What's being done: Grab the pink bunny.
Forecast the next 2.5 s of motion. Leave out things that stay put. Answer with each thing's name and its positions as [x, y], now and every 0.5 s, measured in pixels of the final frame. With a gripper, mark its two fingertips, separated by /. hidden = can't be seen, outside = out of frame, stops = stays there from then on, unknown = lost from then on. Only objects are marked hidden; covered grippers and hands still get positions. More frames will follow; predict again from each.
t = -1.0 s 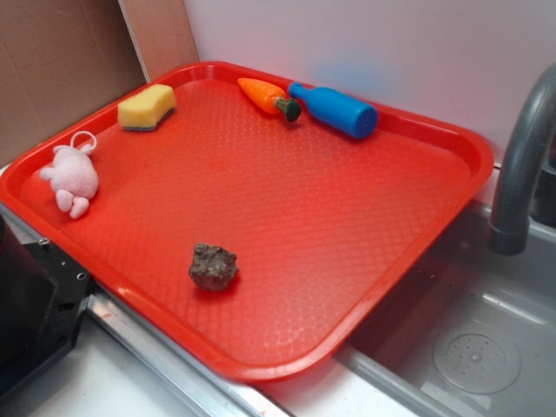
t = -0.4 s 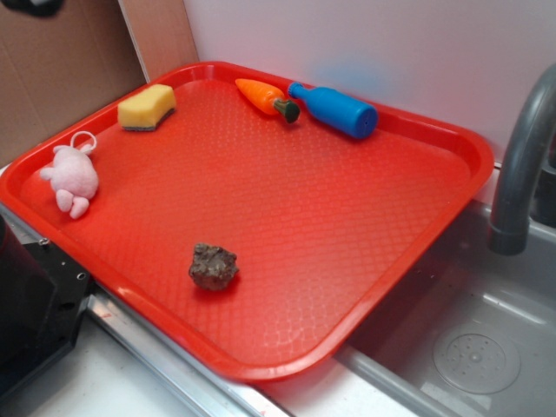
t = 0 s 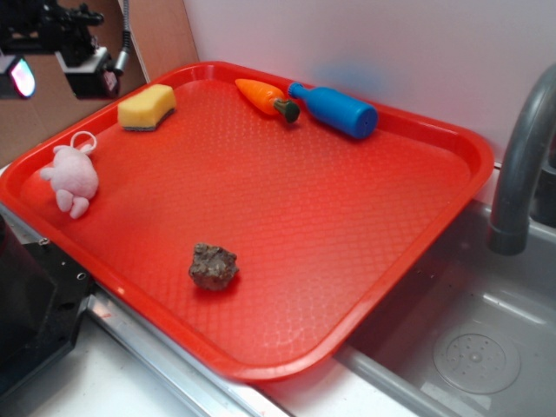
pink plush bunny: [73, 177] [73, 177] [78, 174] [92, 145] [119, 28] hidden
robot's right gripper: [31, 96]/[98, 97] [29, 170]/[99, 154] [54, 195]/[116, 181] [77, 185]/[121, 183] [126, 56]/[168, 61] outside

